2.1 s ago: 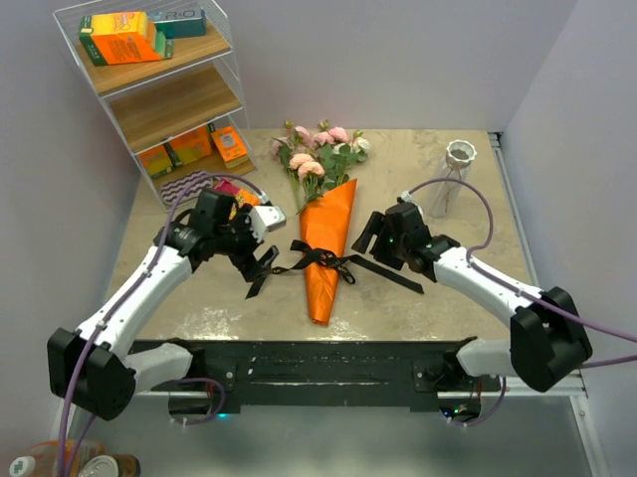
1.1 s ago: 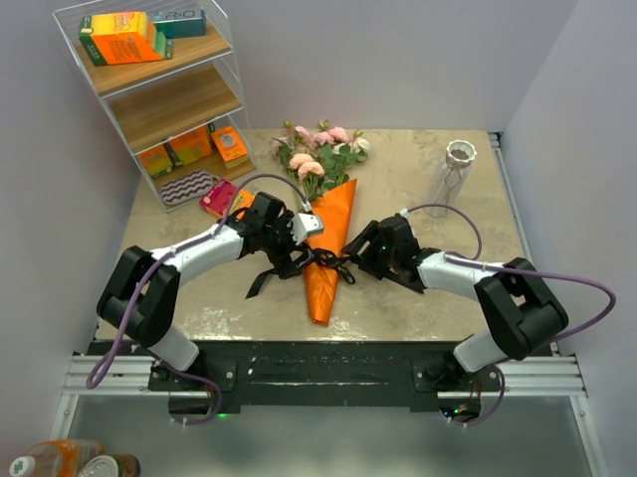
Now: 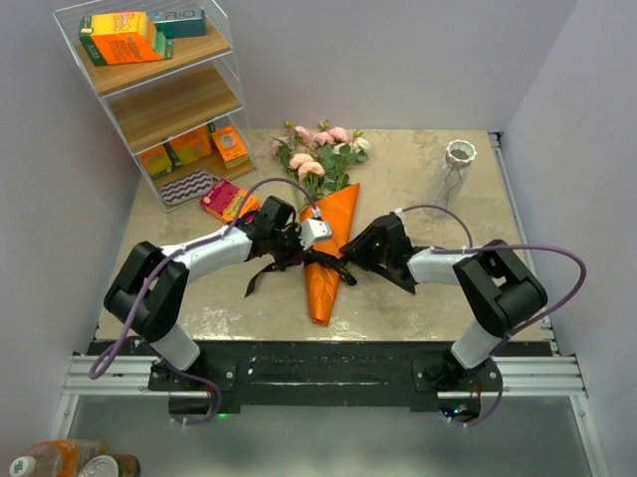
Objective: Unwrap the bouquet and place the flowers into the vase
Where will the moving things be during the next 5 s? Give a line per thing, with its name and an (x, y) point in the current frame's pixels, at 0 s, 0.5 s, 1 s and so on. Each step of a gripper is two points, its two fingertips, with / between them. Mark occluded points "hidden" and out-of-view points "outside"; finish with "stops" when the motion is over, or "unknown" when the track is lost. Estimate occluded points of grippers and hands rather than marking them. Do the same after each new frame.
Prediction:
robot's left gripper: (301, 262)/(301, 263) (296, 242)/(296, 242) (253, 217)/(253, 217) (205, 238)/(205, 238) (195, 197)/(226, 220) (276, 216)/(292, 241) (278, 210)/(295, 236) (293, 215)/(307, 245) (335, 248)/(344, 279) (340, 246)/(349, 277) (342, 245)/(351, 276)
robot's right gripper: (342, 249)/(347, 255) (358, 232)/(358, 232) (404, 209)/(404, 209) (452, 223)/(454, 225) (456, 213)/(487, 238) (470, 217)/(504, 242) (441, 246)/(477, 264) (441, 199)/(476, 217) (442, 208)/(477, 226) (445, 209)/(480, 227) (464, 169)/(502, 191)

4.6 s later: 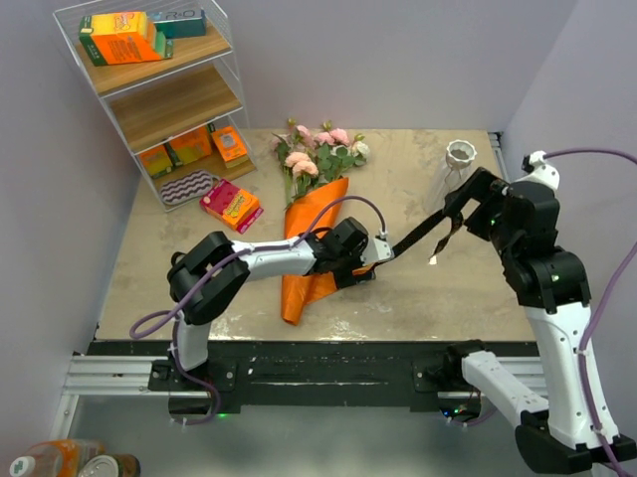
black ribbon: (324, 254) (317, 272) stops
robot's left gripper: (342, 246)/(350, 277) (339, 246)/(348, 277) (306, 186)/(321, 212) (309, 198)/(321, 220) (303, 193)/(316, 215) (303, 191)/(314, 209) (311, 201)/(313, 205) (312, 196)/(312, 196) (320, 180)/(321, 181) (300, 195)/(306, 206) (282, 198)/(291, 212)
robot's right gripper: (450, 195)/(486, 215) (464, 170)/(501, 191) (451, 190)/(488, 209) (446, 199)/(481, 217) (443, 201)/(477, 218) (441, 199)/(476, 215) (442, 199)/(476, 215) (443, 199)/(476, 216) (442, 200)/(476, 216) (443, 202)/(477, 218) (438, 206)/(472, 221)

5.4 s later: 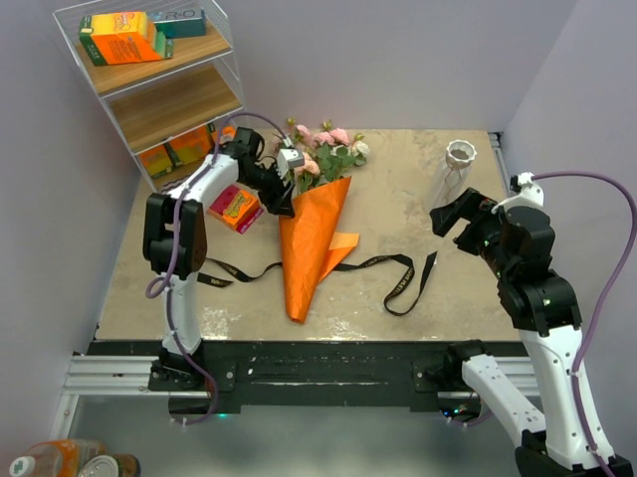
orange wrapping paper: (314, 243) (314, 245) (314, 248) (317, 254) (317, 255) (317, 255) (326, 258) (338, 263) (348, 269) stops
robot's left gripper: (288, 201)/(295, 215) (293, 206)/(294, 207) (314, 214)/(315, 214) (335, 195)/(342, 212) (278, 201)/(287, 217) (295, 217)/(297, 229) (311, 222)/(311, 222) (359, 206)/(359, 206) (339, 218)/(343, 227) (322, 213)/(330, 225) (320, 231)/(324, 240)
robot's right gripper: (434, 210)/(467, 224) (430, 211)/(461, 224) (415, 231)/(441, 240) (401, 248)/(430, 255) (386, 246)/(415, 249) (385, 245)/(411, 249) (385, 244)/(410, 247) (392, 244)/(417, 248) (394, 249)/(424, 253) (368, 254)/(398, 252) (365, 247)/(395, 245)

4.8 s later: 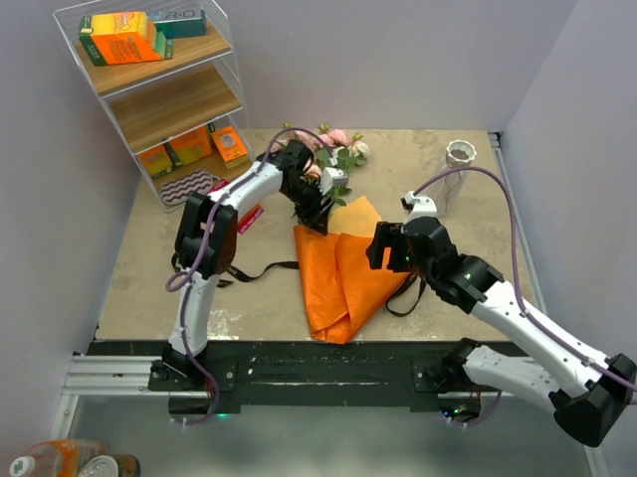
orange wrapping paper: (348, 269) (347, 270) (346, 270) (343, 269) (342, 269) (330, 266) (331, 266) (332, 266) (336, 271) (339, 276) (343, 282)
robot's left gripper: (322, 223)/(328, 234) (319, 238)/(319, 238) (316, 229)/(316, 229) (313, 232)/(313, 232) (307, 229)/(307, 229) (297, 222)/(297, 222) (300, 222)/(300, 222) (299, 221)/(299, 221) (299, 219)/(299, 219) (300, 228)/(300, 228) (299, 228)/(300, 229)
robot's right gripper: (368, 251)/(397, 249) (365, 246)/(394, 245) (337, 276)/(371, 264) (339, 280)/(368, 265) (364, 261)/(401, 259) (348, 273)/(386, 265) (331, 283)/(360, 272) (350, 275)/(384, 271) (387, 268)/(426, 272) (367, 219)/(409, 219) (346, 264)/(378, 261)

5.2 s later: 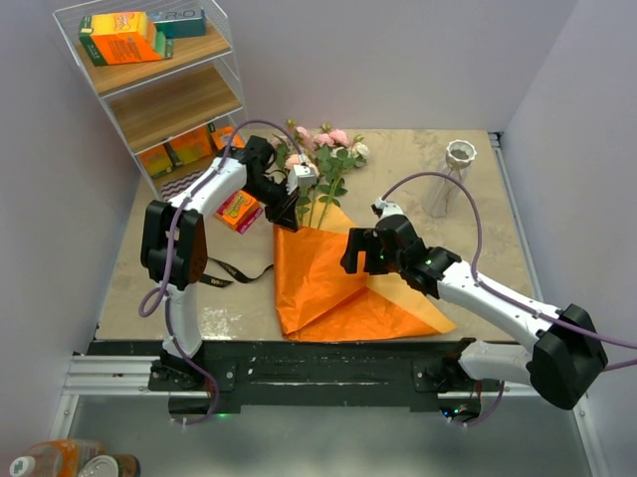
orange wrapping paper: (344, 284) (344, 284) (344, 284) (344, 284) (343, 284) (341, 284) (336, 284) (326, 285) (316, 285) (312, 285) (311, 285)
robot's left gripper: (298, 228)/(299, 229) (297, 226)/(298, 228) (297, 225)/(298, 227) (297, 225)/(297, 226) (297, 225)/(297, 227) (288, 204)/(297, 224) (265, 143)/(288, 169) (245, 125)/(274, 149) (254, 172)/(277, 194) (265, 207)/(284, 222) (251, 202)/(270, 216)
robot's right gripper: (342, 262)/(372, 261) (340, 265)/(366, 265) (342, 265)/(368, 266) (343, 266)/(369, 267) (345, 269)/(364, 271) (347, 254)/(350, 254) (285, 268)/(289, 266) (199, 311)/(220, 293) (184, 322)/(208, 296) (198, 314)/(224, 291) (211, 273)/(247, 254)

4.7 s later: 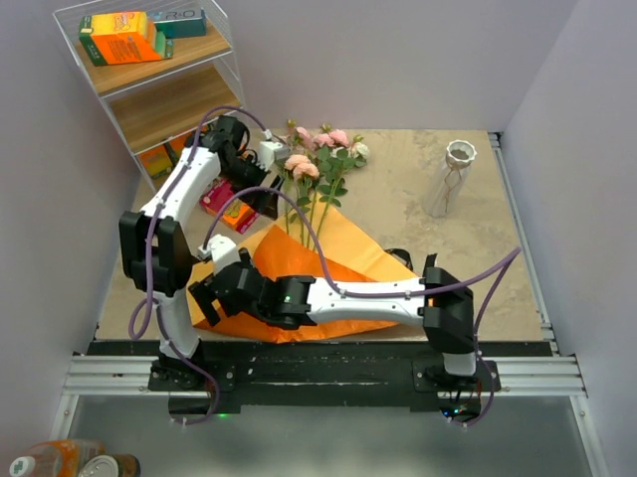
orange wrapping paper: (311, 285) (311, 285) (311, 285) (311, 285) (309, 285) (308, 286) (310, 288) (309, 292) (307, 299) (303, 322) (303, 326)
robot's left gripper: (259, 202)/(278, 217) (252, 223)/(269, 236) (257, 233)/(270, 243) (269, 244)/(272, 247) (282, 248)/(283, 248) (296, 283)/(296, 284) (285, 334)/(267, 357) (300, 311)/(267, 349) (309, 243)/(298, 295) (273, 190)/(291, 224) (244, 208)/(268, 231)
robot's right gripper: (203, 302)/(233, 278) (256, 252)/(294, 239) (313, 232)/(348, 226) (324, 233)/(359, 228) (334, 232)/(369, 227) (360, 202)/(395, 205) (345, 206)/(378, 207) (330, 243)/(359, 239) (308, 338)/(328, 325) (323, 341)/(349, 324) (329, 212)/(351, 212)

